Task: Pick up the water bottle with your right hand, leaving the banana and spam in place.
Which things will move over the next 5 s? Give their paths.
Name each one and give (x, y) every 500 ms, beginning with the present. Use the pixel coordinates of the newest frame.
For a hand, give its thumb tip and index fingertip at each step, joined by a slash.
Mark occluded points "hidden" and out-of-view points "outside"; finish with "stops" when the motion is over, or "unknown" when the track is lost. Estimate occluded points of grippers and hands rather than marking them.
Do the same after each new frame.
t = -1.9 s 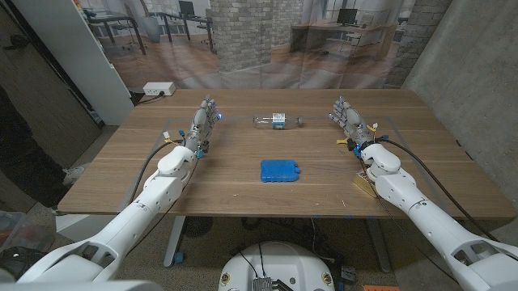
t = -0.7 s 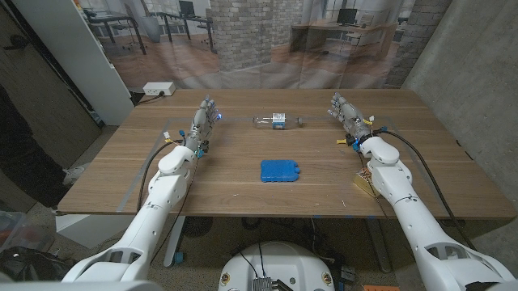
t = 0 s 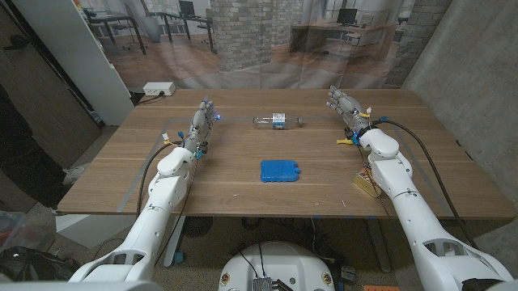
right robot hand: (332, 95)/(332, 86) (329, 89)/(327, 82) (322, 84)/(321, 78) (314, 81)/(315, 75) (306, 78)/(309, 72) (297, 78)/(301, 70) (289, 79)/(293, 70) (284, 82)/(287, 70) (282, 86)/(284, 73) (280, 91)/(281, 76) (280, 95)/(280, 80)

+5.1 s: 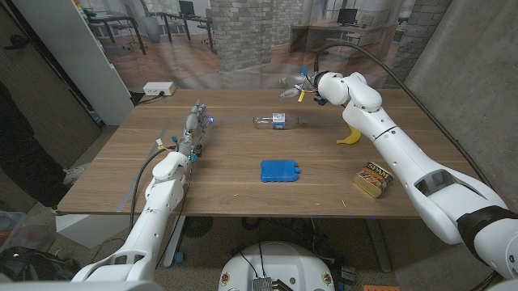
right robot hand: (280, 96)/(279, 81) (279, 101)/(276, 86) (278, 104)/(275, 89) (277, 107)/(273, 93) (276, 109)/(272, 95) (276, 113)/(271, 98) (275, 118)/(271, 101) (274, 122)/(271, 104) (274, 125)/(271, 107) (274, 126)/(272, 109) (275, 126)/(273, 112)

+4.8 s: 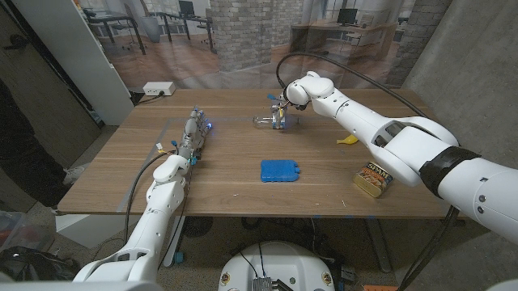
clear plastic water bottle: (278, 122) (278, 122) (278, 122) (278, 121) (278, 118) (277, 113) (276, 108) (275, 103) (275, 98) (275, 93) (275, 88)
right robot hand: (274, 126)/(273, 111) (275, 127)/(273, 113) (276, 127)/(275, 115) (276, 126)/(275, 115) (275, 124)/(275, 113) (274, 119)/(273, 108) (273, 115)/(272, 103) (271, 110)/(271, 98) (271, 105)/(272, 93) (271, 100)/(272, 88) (270, 96)/(273, 83)

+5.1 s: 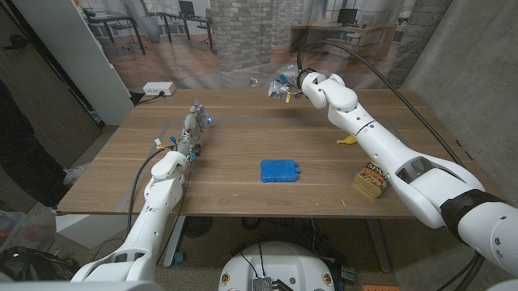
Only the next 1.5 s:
clear plastic water bottle: (275, 86) (276, 81) (277, 76) (279, 72)
right robot hand: (270, 95)/(273, 82) (271, 90)/(274, 76) (272, 85)/(276, 71) (273, 81)/(278, 67)

